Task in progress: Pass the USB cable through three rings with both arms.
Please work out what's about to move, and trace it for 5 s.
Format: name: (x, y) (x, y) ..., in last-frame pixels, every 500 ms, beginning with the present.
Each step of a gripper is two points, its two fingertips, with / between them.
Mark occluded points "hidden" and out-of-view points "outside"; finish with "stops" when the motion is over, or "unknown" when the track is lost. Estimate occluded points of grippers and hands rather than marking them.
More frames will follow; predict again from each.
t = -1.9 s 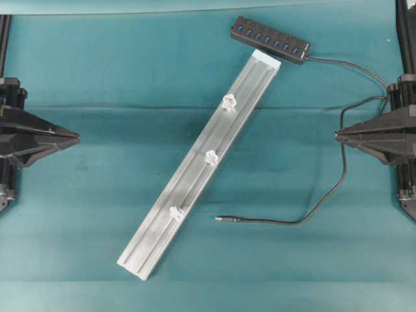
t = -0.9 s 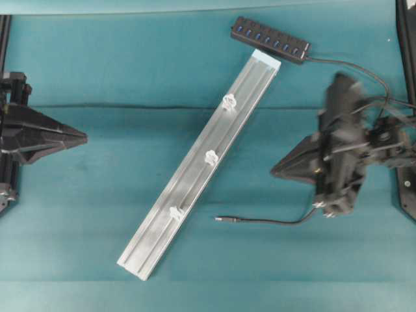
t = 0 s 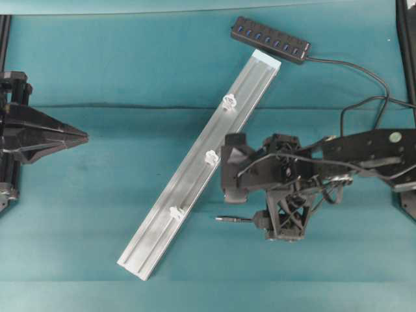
black USB cable: (343, 144) (343, 144) (343, 144) (343, 144) (343, 144) (343, 144) (343, 144) (347, 133) (342, 107) (356, 74) (362, 67)
robot's left gripper: (81, 136)/(81, 136) (81, 135)/(81, 135) (81, 134)/(81, 134) (82, 133)/(82, 133) (82, 129)/(82, 129) (82, 129)/(82, 129) (80, 129)/(80, 129) (69, 124)/(69, 124) (67, 125)/(67, 125) (67, 122)/(66, 127) (75, 119)/(74, 124)
robot's right gripper: (254, 223)/(253, 180) (248, 230)/(248, 189) (248, 237)/(246, 199) (248, 238)/(246, 201) (247, 230)/(247, 208) (254, 228)/(253, 222) (253, 228)/(253, 222) (248, 211)/(247, 204) (263, 154)/(261, 147) (279, 86)/(277, 80) (296, 36)/(295, 30)

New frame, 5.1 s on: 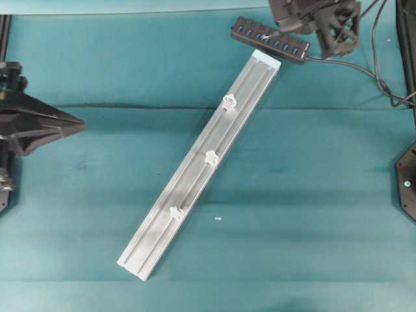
black USB cable: (363, 67) (363, 69) (361, 69) (357, 69) (354, 69) (352, 69) (350, 69) (349, 70) stops
robot's left gripper: (81, 120)/(80, 125) (92, 111)/(91, 116) (94, 105)/(94, 111) (98, 106)/(98, 112) (98, 106)/(98, 112) (98, 106)/(98, 112) (98, 106)/(98, 112) (109, 109)/(109, 117) (136, 79)/(147, 120) (187, 85)/(205, 116) (201, 94)/(221, 124)
robot's right gripper: (301, 32)/(299, 26) (295, 40)/(292, 34) (280, 55)/(276, 50) (269, 70)/(265, 65) (261, 76)/(257, 71) (253, 84)/(250, 80) (249, 90)/(245, 86) (246, 94)/(243, 90) (241, 99)/(238, 94) stops

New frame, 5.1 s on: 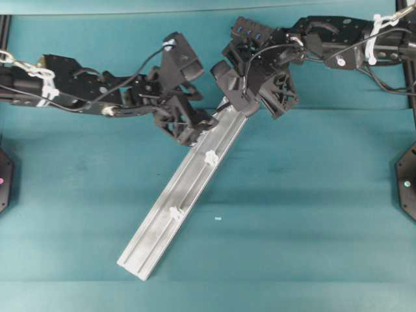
robot's left gripper: (207, 92)/(226, 122) (217, 93)/(236, 122) (213, 97)/(231, 124) (210, 99)/(228, 125) (210, 105)/(225, 130) (213, 102)/(228, 128) (219, 109)/(224, 118) (224, 107)/(231, 119) (224, 112)/(226, 116) stops
robot's right gripper: (240, 100)/(236, 95) (239, 101)/(236, 96) (238, 100)/(235, 95) (238, 100)/(235, 95) (237, 101)/(234, 96) (237, 102)/(234, 97) (237, 101)/(234, 96) (238, 101)/(234, 97) (238, 102)/(234, 97) (236, 99)/(232, 94) (244, 115)/(225, 83)

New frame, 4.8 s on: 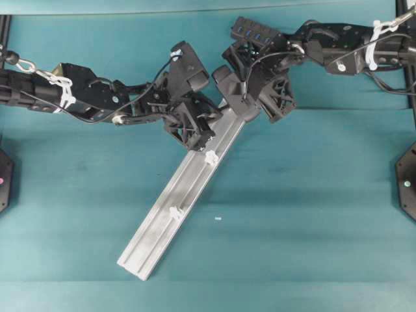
black USB cable: (345, 70) (339, 70) (333, 69) (327, 67) (325, 67) (325, 67) (324, 67) (321, 69) (317, 70) (315, 70) (310, 72)
robot's left gripper: (224, 111)/(226, 115) (215, 117)/(217, 120) (212, 125)/(215, 129) (210, 126)/(212, 129) (210, 126)/(212, 129) (204, 122)/(212, 138) (175, 113)/(190, 147) (147, 125)/(157, 164) (138, 133)/(147, 172) (138, 134)/(147, 173) (148, 133)/(157, 171)
robot's right gripper: (241, 108)/(229, 91) (247, 117)/(229, 85) (233, 124)/(214, 90) (232, 129)/(216, 97) (223, 117)/(220, 111) (225, 119)/(222, 114) (228, 123)/(225, 118) (234, 128)/(230, 123) (236, 134)/(231, 130) (232, 141)/(227, 136) (222, 148)/(218, 143)

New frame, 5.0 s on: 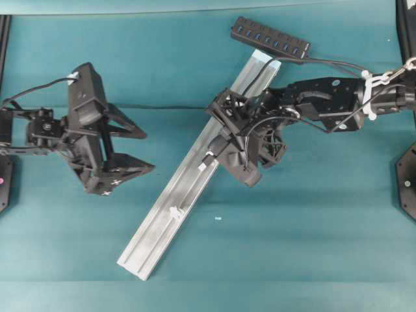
black USB cable: (310, 72) (309, 73) (309, 73) (309, 73) (309, 73) (309, 73) (309, 74) (307, 74) (303, 78) (299, 83) (298, 84)
robot's left gripper: (148, 133)/(157, 171) (173, 145)/(184, 179) (195, 149)/(210, 176) (204, 154)/(218, 181) (202, 156)/(216, 182) (208, 162)/(214, 173) (211, 165)/(213, 168) (211, 166)/(212, 169) (197, 172)/(199, 175) (190, 185)/(191, 188) (190, 185)/(192, 189)
robot's right gripper: (222, 148)/(218, 143) (221, 151)/(217, 147) (221, 151)/(217, 147) (221, 151)/(217, 147) (221, 151)/(217, 147) (221, 151)/(217, 147) (222, 151)/(217, 147) (230, 161)/(209, 138) (230, 162)/(206, 130) (219, 178)/(194, 147) (212, 178)/(191, 151)

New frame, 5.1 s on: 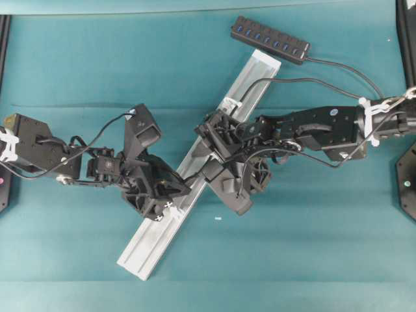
black USB cable: (298, 84) (298, 84) (298, 84) (298, 84) (297, 85) (294, 88) (291, 92) (287, 96) (284, 98) (281, 100) (278, 101)
robot's left gripper: (190, 185)/(192, 188) (190, 185)/(191, 188) (187, 176)/(195, 192) (158, 180)/(169, 212) (132, 205)/(138, 239) (120, 222)/(124, 259) (120, 222)/(123, 259) (120, 222)/(124, 258) (129, 209)/(134, 244) (149, 208)/(157, 241) (162, 204)/(173, 232)
robot's right gripper: (211, 177)/(191, 153) (202, 167)/(199, 164) (204, 168)/(201, 165) (207, 170)/(204, 166) (209, 175)/(205, 171) (204, 180)/(201, 176) (199, 189)/(195, 186) (190, 190)/(186, 187) (185, 198)/(181, 195) (181, 203)/(177, 200) (180, 206)/(176, 202)

